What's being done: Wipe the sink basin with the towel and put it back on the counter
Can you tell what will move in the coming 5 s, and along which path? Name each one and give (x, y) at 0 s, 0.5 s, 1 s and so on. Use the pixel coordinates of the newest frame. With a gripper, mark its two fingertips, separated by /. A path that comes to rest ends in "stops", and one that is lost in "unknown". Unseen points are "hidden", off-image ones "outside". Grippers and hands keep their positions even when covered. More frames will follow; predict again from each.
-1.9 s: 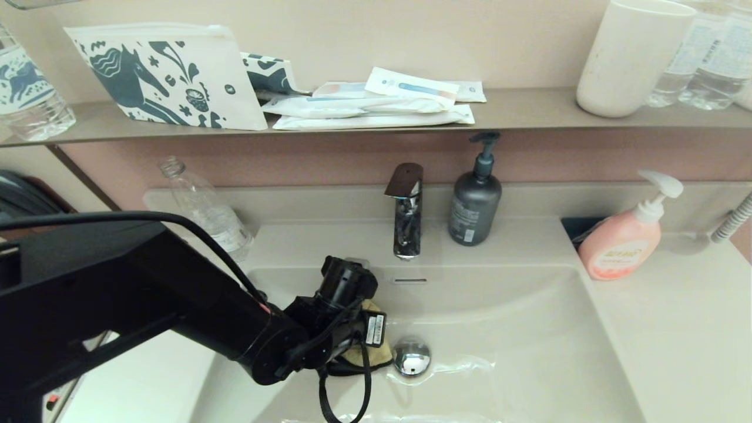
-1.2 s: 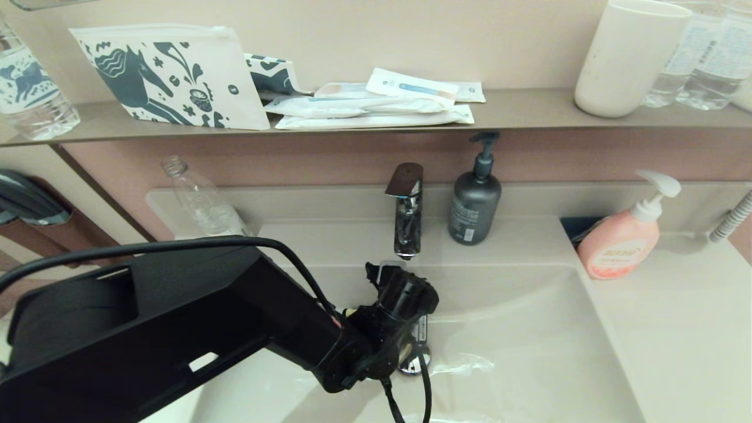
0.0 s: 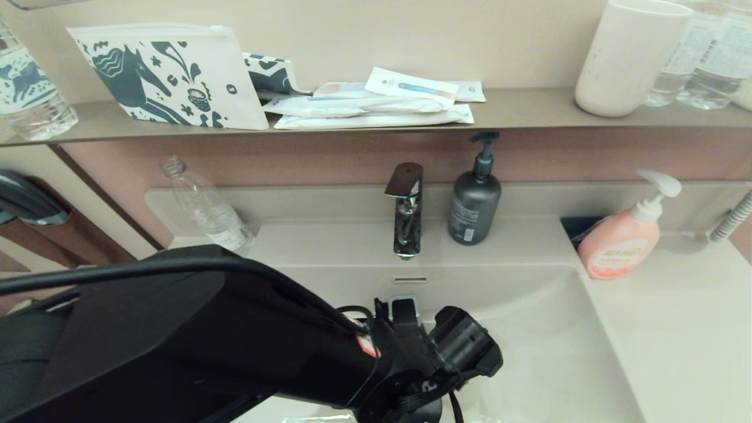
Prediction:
yellow and black towel: (405, 350) (372, 390) (329, 395) (323, 335) (344, 325) (390, 327) (432, 338) (451, 369) (433, 402) (407, 404) (399, 395)
robot's left gripper: (409, 362)/(412, 362) (362, 421)/(366, 421) (282, 407)/(285, 408) (305, 336)/(308, 337) (354, 322)/(356, 322) (407, 319)/(410, 319) (445, 330)/(448, 330) (469, 385)/(473, 386) outside outside (399, 389)/(403, 390)

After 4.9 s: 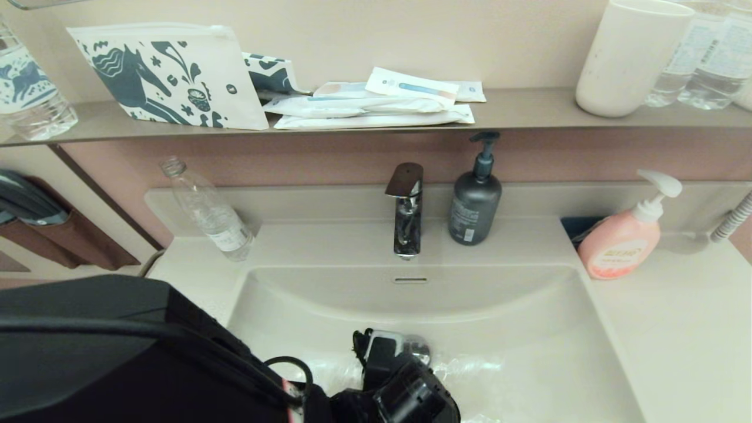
yellow and black towel: (402, 395) (389, 397) (377, 400) (360, 400) (329, 389) (363, 387) (397, 385) (433, 385) (454, 375) (438, 369) (386, 374)
robot's left gripper: (387, 398)/(391, 399) (435, 395)/(438, 395) outside outside (300, 403)/(303, 404) (357, 408)/(360, 409) (411, 405)/(414, 405) (453, 400)/(457, 401) (475, 379)/(479, 379) (426, 376)/(430, 377) (353, 390)/(357, 391)

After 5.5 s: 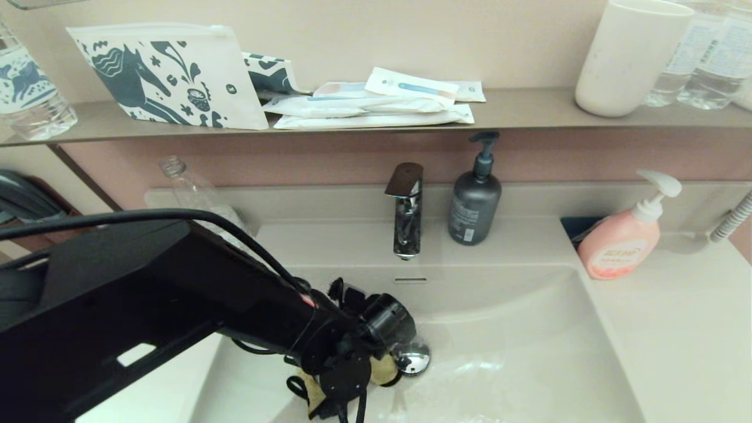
yellow and black towel: (342, 372) (352, 355) (367, 343) (392, 340) (407, 344) (366, 371) (324, 398) (299, 375) (288, 335) (281, 312) (269, 317)
robot's left gripper: (314, 347)/(317, 348) (344, 320)/(347, 320) (378, 315)/(381, 316) (403, 320)/(405, 320) (422, 358)/(425, 358) outside outside (263, 410)/(266, 412) (258, 368)/(261, 370) (257, 317)/(259, 319) (229, 348)/(231, 351)

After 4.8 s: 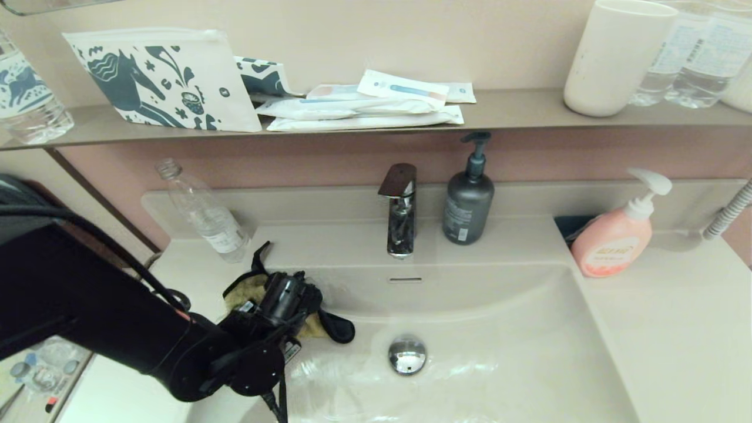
yellow and black towel: (275, 310) (260, 328) (261, 315) (246, 279) (229, 276) (212, 273) (195, 275) (172, 296) (155, 317) (169, 302) (188, 276)
robot's left gripper: (243, 332)/(245, 334) (218, 359)/(220, 362) (187, 370)/(190, 372) (205, 280)/(208, 280) (205, 270)/(208, 269) (184, 272)/(188, 271) (195, 269)/(198, 268) (162, 316)/(166, 316) (136, 351)/(140, 350) (170, 294)/(173, 294) (180, 260)/(183, 260)

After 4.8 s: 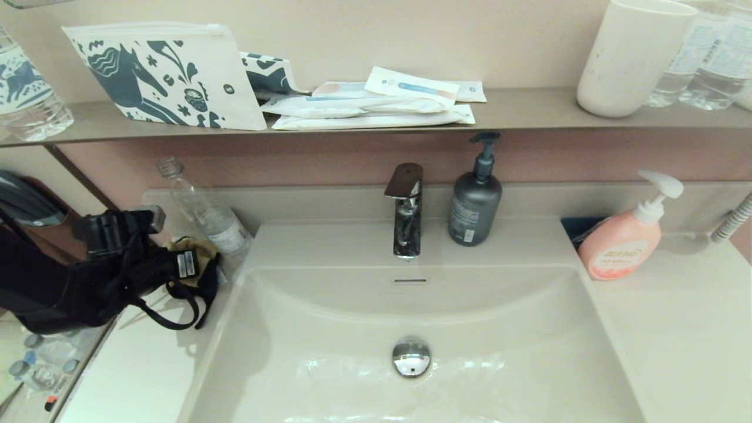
yellow and black towel: (188, 271) (189, 284) (201, 286) (207, 289) (207, 288) (176, 319) (146, 349) (125, 367) (145, 337) (167, 314) (191, 292)
robot's left gripper: (180, 259)/(183, 259) (179, 276)/(182, 276) (193, 261)/(196, 261) (216, 268)/(219, 268) (212, 292)/(214, 292) (190, 327)/(193, 328) (143, 377)/(146, 378) (109, 408)/(112, 409) (157, 336)/(160, 336) (172, 311)/(174, 312) (199, 276)/(202, 276)

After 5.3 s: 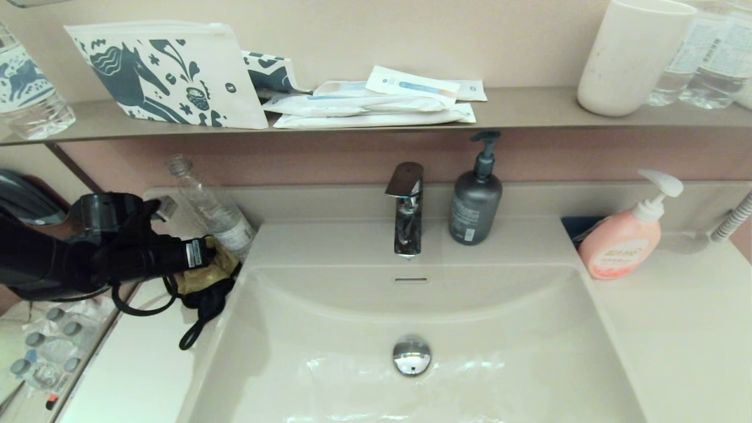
yellow and black towel: (203, 275) (203, 278) (186, 318) (149, 361) (136, 370) (124, 376) (128, 334) (132, 289) (146, 287) (158, 285) (163, 288)
robot's left gripper: (211, 252)/(213, 252) (210, 271)/(213, 271) (183, 330)/(185, 330) (138, 377)/(141, 378) (110, 368)/(114, 369) (76, 373)/(81, 374) (104, 319)/(109, 320) (93, 265)/(98, 267) (111, 259)/(115, 260) (137, 261)/(141, 262) (117, 252)/(159, 268)

